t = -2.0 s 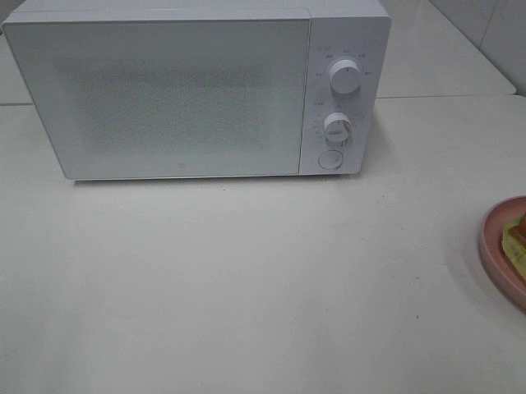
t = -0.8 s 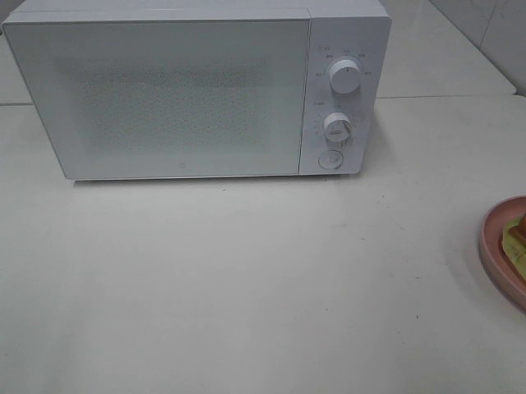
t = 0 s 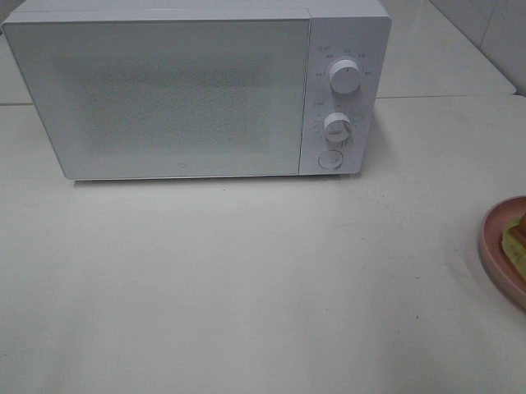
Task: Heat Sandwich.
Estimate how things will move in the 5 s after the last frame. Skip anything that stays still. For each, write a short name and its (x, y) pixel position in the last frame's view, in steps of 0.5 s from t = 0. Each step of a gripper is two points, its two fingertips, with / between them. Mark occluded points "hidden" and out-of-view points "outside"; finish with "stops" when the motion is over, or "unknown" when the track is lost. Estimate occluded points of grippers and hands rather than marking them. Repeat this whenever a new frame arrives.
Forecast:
black robot gripper: outside (516, 134)/(518, 122) (464, 133)/(466, 121) (422, 141)/(424, 129) (394, 160)/(398, 149) (358, 185)/(362, 176) (346, 185)/(352, 175) (371, 150)/(382, 140) (375, 178)/(379, 182) (371, 195)/(373, 203) (358, 189)/(360, 197)

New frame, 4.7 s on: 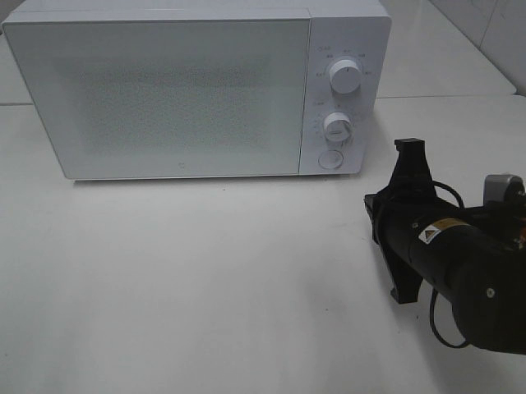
white microwave door: (168, 99) (168, 99) (168, 99) (168, 99) (168, 99) (164, 116) (131, 151) (92, 190) stops
black robot gripper: (367, 198)/(370, 206) (352, 183)/(353, 190) (336, 168)/(337, 175) (331, 160)/(332, 166) (331, 157)/(331, 164) (328, 156)/(329, 163) (328, 156)/(329, 163) (328, 156)/(329, 163) (331, 152)/(332, 159) (333, 172)/(336, 180) (337, 201)/(342, 206)

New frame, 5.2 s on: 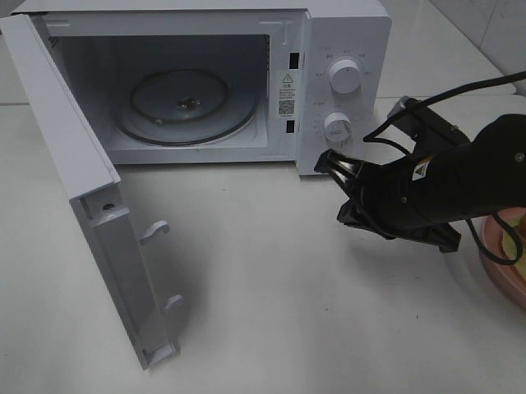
black robot gripper: (339, 217)/(346, 220) (367, 273)/(376, 273) (430, 264)/(442, 263) (473, 255)/(501, 240) (467, 277)/(498, 254) (456, 295)/(491, 267) (462, 292)/(499, 264) (478, 293)/(504, 269) (493, 295)/(509, 276) (504, 290)/(514, 277) (508, 290)/(516, 278)

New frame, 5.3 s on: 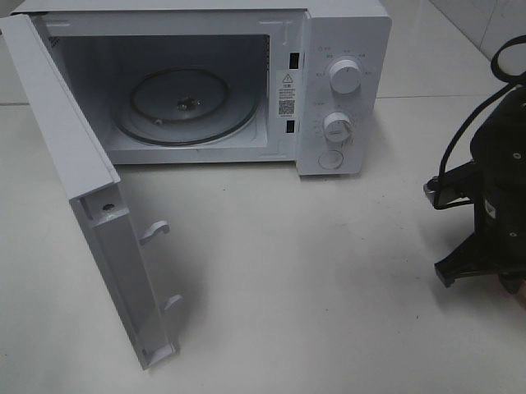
pink plate with sandwich: (516, 250) hidden (523, 242) (516, 240) (487, 228) (458, 216) (407, 201) (356, 192) (307, 187) (297, 189) (300, 191)
black robot gripper: (510, 291)/(518, 280) (511, 281)/(518, 270) (494, 276)/(504, 264) (480, 286)/(490, 273) (464, 282)/(471, 269) (447, 279)/(452, 265) (416, 265)/(419, 251) (382, 253)/(385, 239) (350, 244)/(352, 229) (349, 245)/(351, 230) (364, 239)/(364, 225)

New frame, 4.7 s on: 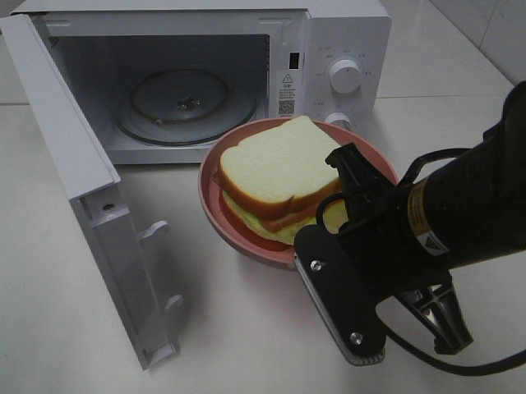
pink plate with sandwich: (298, 190) (301, 191) (299, 190) (276, 185) (252, 178) (228, 166) (206, 155) (187, 147) (179, 132) (182, 120) (184, 109)
black robot gripper: (353, 246)/(355, 231) (372, 235)/(371, 221) (374, 228)/(372, 213) (346, 224)/(345, 209) (315, 216)/(314, 202) (281, 201)/(281, 188) (250, 188)/(250, 175) (226, 178)/(226, 165) (211, 161)/(211, 149) (203, 147)/(203, 135) (199, 137)/(199, 126)

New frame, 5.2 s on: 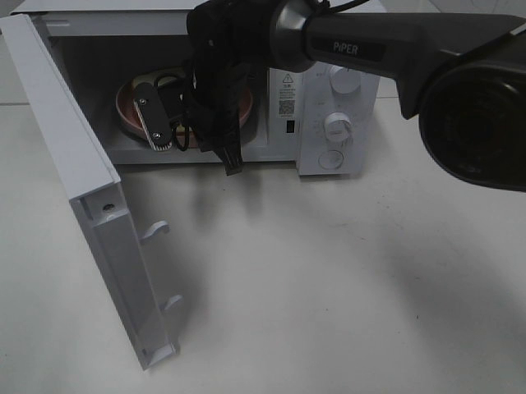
black robot gripper: (197, 135)/(197, 125) (196, 139)/(196, 126) (207, 152)/(204, 113) (233, 168)/(222, 103) (269, 198)/(259, 97) (307, 223)/(318, 112) (355, 237)/(380, 140) (415, 250)/(471, 162) outside outside outside

